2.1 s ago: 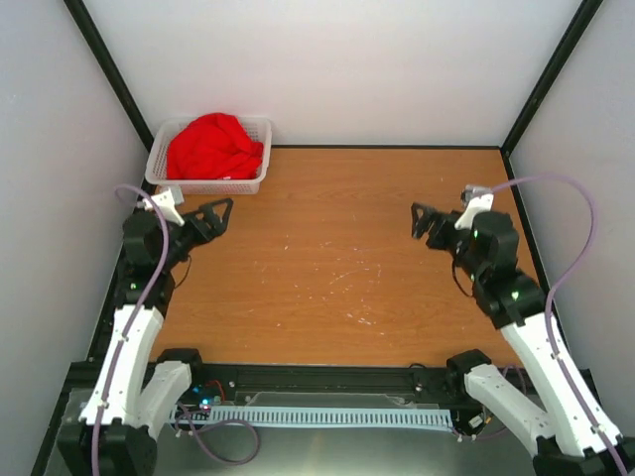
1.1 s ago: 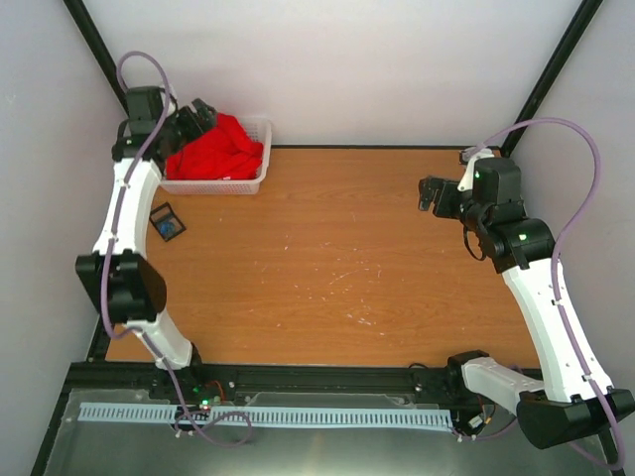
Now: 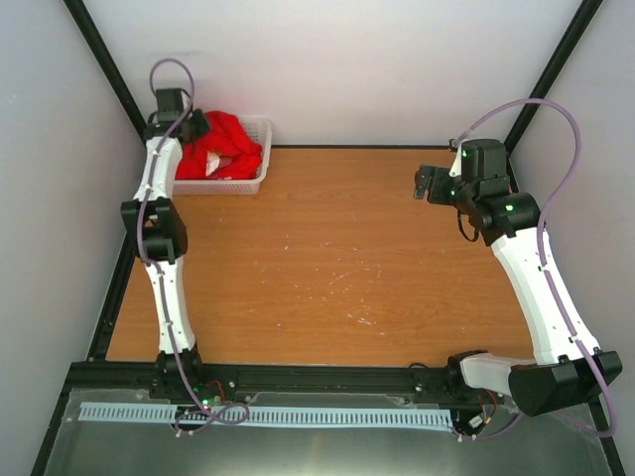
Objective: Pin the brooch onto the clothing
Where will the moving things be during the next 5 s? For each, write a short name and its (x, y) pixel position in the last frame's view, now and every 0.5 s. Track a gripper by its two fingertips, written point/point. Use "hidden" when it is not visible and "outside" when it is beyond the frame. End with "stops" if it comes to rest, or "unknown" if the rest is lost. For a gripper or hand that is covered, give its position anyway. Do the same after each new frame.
red bear-print T-shirt: (214, 149) (226, 118) (271, 187) (281, 184) (284, 183) (306, 198) (322, 239) (332, 262) (347, 251) stops
robot's left gripper: (203, 123)/(204, 123) (195, 17)/(195, 17) (269, 106)/(269, 106) (269, 101)/(269, 101) (255, 105)/(255, 105) (211, 130)/(212, 130) (238, 96)/(238, 96) (229, 177)/(253, 166) (247, 225)/(273, 220) (234, 232)/(263, 229) (240, 250)/(257, 248)
robot's right gripper: (418, 175)/(461, 181) (408, 179)/(447, 184) (374, 210)/(404, 203) (331, 222)/(354, 192) (323, 181)/(324, 180) (425, 145)/(426, 143) (436, 99)/(437, 99) (417, 174)/(447, 173) (407, 205)/(438, 209) (361, 255)/(380, 258) (366, 282)/(381, 284)

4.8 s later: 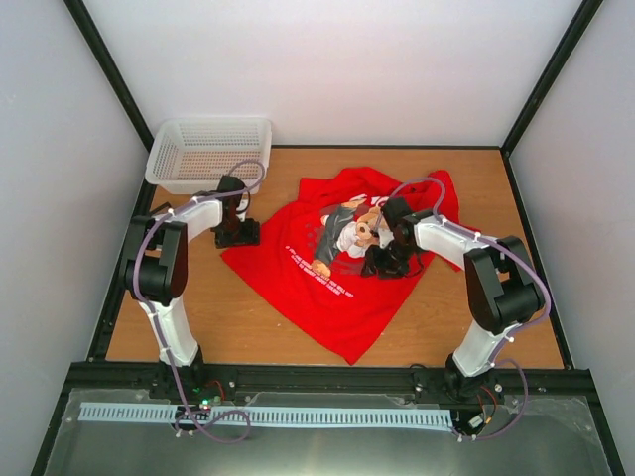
red bear-print T-shirt: (347, 251) (361, 256) (369, 260) (369, 260) (369, 260) (369, 260) (369, 260) (369, 258) (367, 251) stops
robot's left gripper: (235, 245)/(258, 243) (258, 271)/(259, 270) (263, 301)/(277, 293) (275, 216)/(292, 211) (312, 175)/(322, 173) (324, 187)/(332, 184) (333, 190)/(337, 189) (334, 179)/(334, 179) (322, 136)/(322, 136) (299, 120)/(314, 122) (285, 233)/(302, 236)
robot's right gripper: (363, 276)/(378, 278) (375, 286)/(387, 288) (413, 273)/(429, 278) (398, 251)/(417, 257) (397, 255)/(417, 261) (397, 254)/(416, 260) (397, 255)/(416, 261) (397, 256)/(416, 262) (395, 256)/(413, 263) (398, 257)/(418, 264) (396, 278)/(415, 286)

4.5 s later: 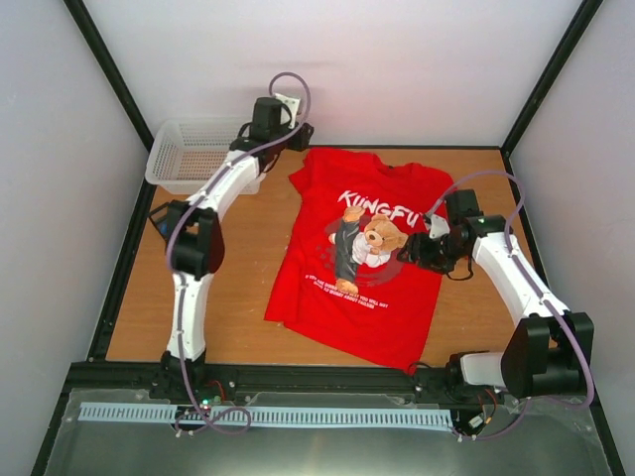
robot's left gripper: (300, 128)/(314, 131) (276, 258)/(294, 260) (267, 291)/(287, 286) (265, 307)/(281, 301) (274, 304)/(274, 304) (262, 326)/(262, 326) (255, 328)/(267, 320) (257, 243)/(275, 235) (267, 191)/(281, 187) (268, 202)/(282, 198) (270, 202)/(280, 198)
robot's right gripper: (399, 258)/(418, 265) (396, 281)/(414, 290) (408, 300)/(424, 311) (415, 301)/(424, 308) (429, 295)/(438, 302) (444, 293)/(452, 299) (435, 270)/(447, 278) (427, 235)/(441, 243) (426, 215)/(439, 224) (426, 219)/(440, 228) (426, 220)/(440, 230)

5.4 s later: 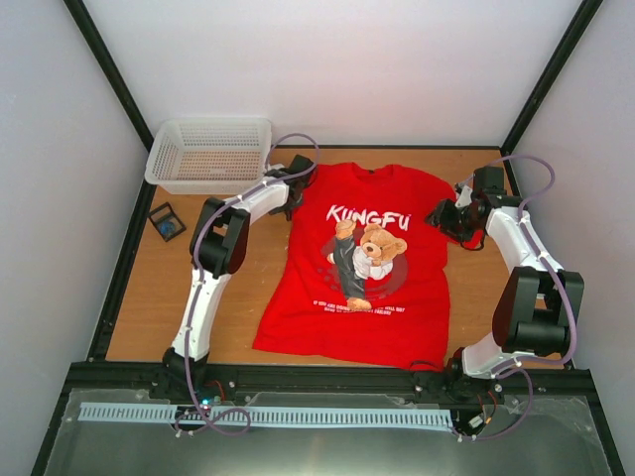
robot's left gripper: (271, 205)/(284, 201) (271, 206)/(271, 206) (247, 201)/(255, 199) (239, 209)/(261, 205) (249, 215)/(278, 213) (227, 204)/(265, 205) (229, 189)/(267, 191) (237, 192)/(273, 194) (228, 188)/(266, 191) (221, 191)/(259, 192) (226, 192)/(262, 188)
robot's right gripper: (426, 221)/(440, 230) (427, 220)/(441, 229) (429, 219)/(443, 228) (448, 209)/(464, 218) (454, 205)/(462, 209) (464, 209)/(471, 212) (468, 181)/(478, 185) (376, 184)/(403, 185) (334, 203)/(361, 199) (335, 200)/(360, 196) (340, 177)/(368, 175)

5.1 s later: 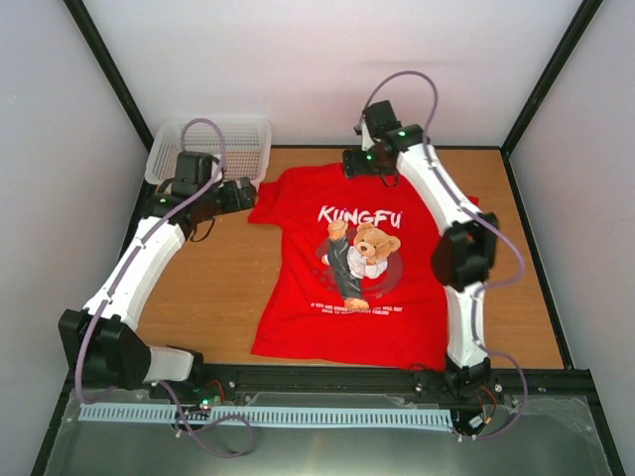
robot's left gripper: (220, 199)/(255, 190) (171, 235)/(197, 209) (168, 251)/(192, 224) (155, 242)/(179, 217) (162, 238)/(183, 222) (159, 230)/(174, 219) (157, 230)/(173, 219) stops
robot's right gripper: (343, 172)/(373, 170) (345, 212)/(374, 210) (344, 209)/(373, 205) (343, 217)/(371, 213) stops

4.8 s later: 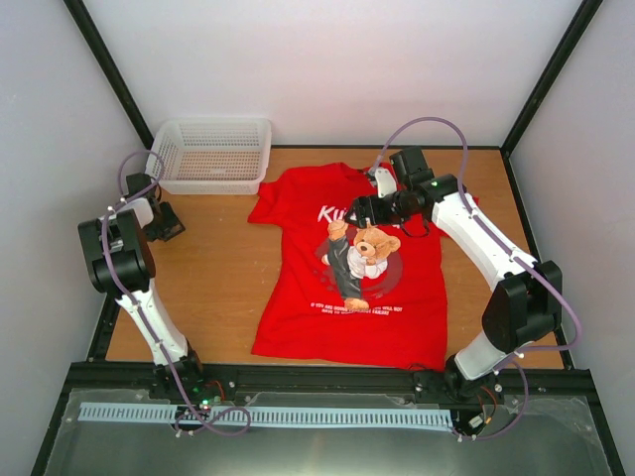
round blue brooch: (168, 227) (170, 222) (170, 215) (220, 211) (287, 213) (297, 222) (305, 226) (316, 232) (323, 240) (323, 246) (325, 248)
robot's left gripper: (158, 232)/(170, 223) (156, 229)/(168, 220) (156, 223)/(168, 213) (212, 213)/(224, 205) (286, 212)/(296, 204) (298, 223)/(307, 215) (305, 228)/(312, 221) (318, 235)/(324, 228) (324, 240)/(330, 235) (324, 245)/(330, 240) (326, 248)/(332, 244)
robot's right gripper: (346, 219)/(374, 217) (346, 219)/(374, 217) (347, 218)/(374, 216) (347, 223)/(374, 221) (342, 243)/(366, 243) (330, 252)/(346, 225) (325, 255)/(335, 223) (332, 247)/(340, 215) (332, 251)/(332, 228) (330, 249)/(327, 230) (329, 250)/(326, 238)

